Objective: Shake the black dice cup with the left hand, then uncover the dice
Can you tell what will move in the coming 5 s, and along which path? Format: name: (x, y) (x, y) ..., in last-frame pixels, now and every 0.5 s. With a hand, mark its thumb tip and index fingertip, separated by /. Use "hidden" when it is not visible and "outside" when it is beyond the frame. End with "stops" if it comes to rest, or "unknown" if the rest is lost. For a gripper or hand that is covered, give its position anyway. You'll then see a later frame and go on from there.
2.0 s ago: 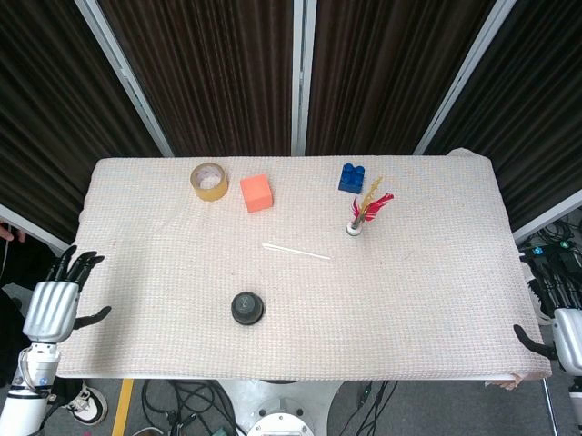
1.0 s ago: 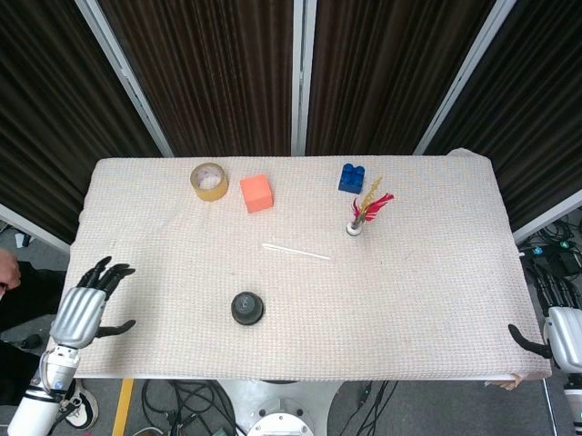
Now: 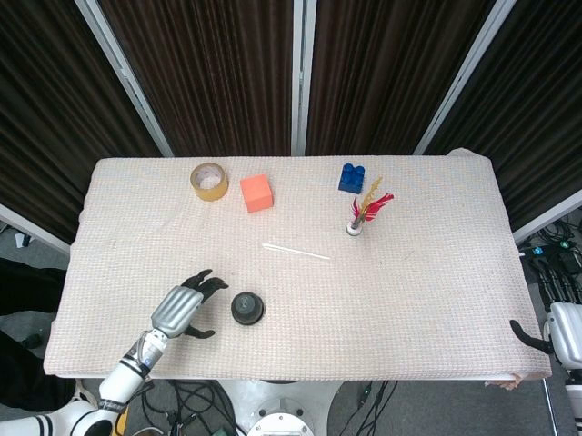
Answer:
black dice cup cover: (246, 307) (246, 307) (246, 307) (246, 307) (246, 307) (246, 307) (245, 305) (240, 296) (228, 266) (221, 223) (210, 220)
black dice cup base: (248, 309) (248, 309) (248, 309) (248, 309) (248, 309) (248, 309) (247, 307) (242, 298) (230, 267) (222, 225) (212, 222)
left robot hand: (214, 332)/(227, 286) (226, 332)/(239, 287) (238, 333)/(253, 289) (242, 333)/(259, 289) (245, 331)/(260, 288) (247, 330)/(262, 287) (246, 327)/(259, 288) (241, 318)/(254, 286) (230, 288)/(241, 254) (226, 247)/(234, 207) (217, 244)/(223, 204)

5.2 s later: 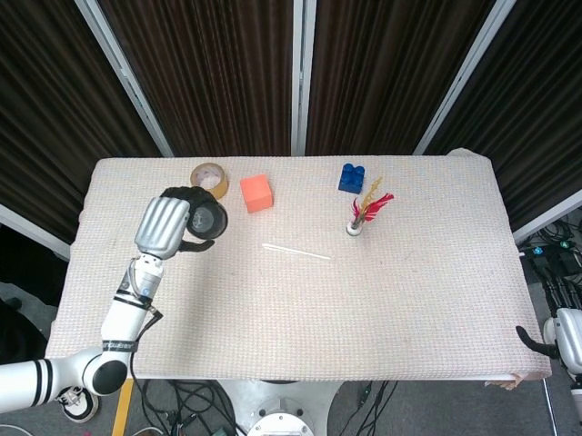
black dice cup cover: (206, 219) (236, 257) (225, 240) (206, 222) (222, 248) (209, 238) (216, 241) (242, 258) (236, 259) (236, 263) (235, 269)
black dice cup base: (207, 221) (237, 258) (226, 242) (207, 224) (224, 249) (211, 240) (218, 244) (244, 260) (237, 262) (237, 266) (236, 272)
left robot hand: (213, 243)/(218, 203) (236, 279)/(247, 243) (227, 262)/(236, 227) (210, 244)/(215, 208) (224, 269)/(233, 235) (212, 259)/(218, 225) (217, 263)/(225, 229) (240, 280)/(254, 244) (236, 281)/(246, 245) (237, 285)/(246, 250) (237, 290)/(244, 256)

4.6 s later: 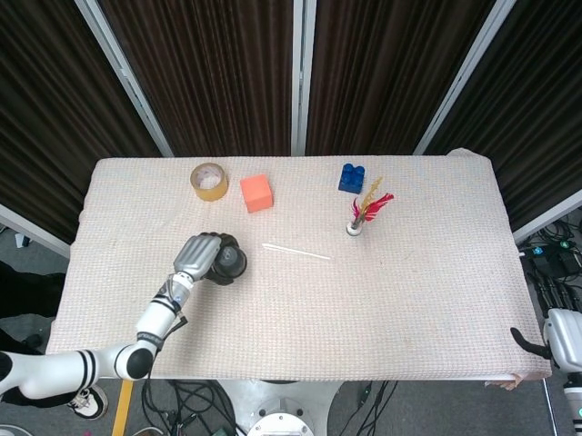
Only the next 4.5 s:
black dice cup cover: (230, 260) (236, 272) (226, 274) (225, 274) (224, 274) (225, 274) (223, 264) (199, 239) (192, 239) (192, 240)
black dice cup base: (231, 263) (237, 274) (227, 276) stops
left robot hand: (232, 282)/(239, 246) (238, 292)/(246, 258) (237, 293)/(246, 257) (228, 290)/(242, 254) (221, 287)/(238, 252) (219, 286)/(238, 252) (218, 277)/(236, 243) (196, 259)/(205, 219) (180, 249)/(187, 204) (131, 258)/(123, 210)

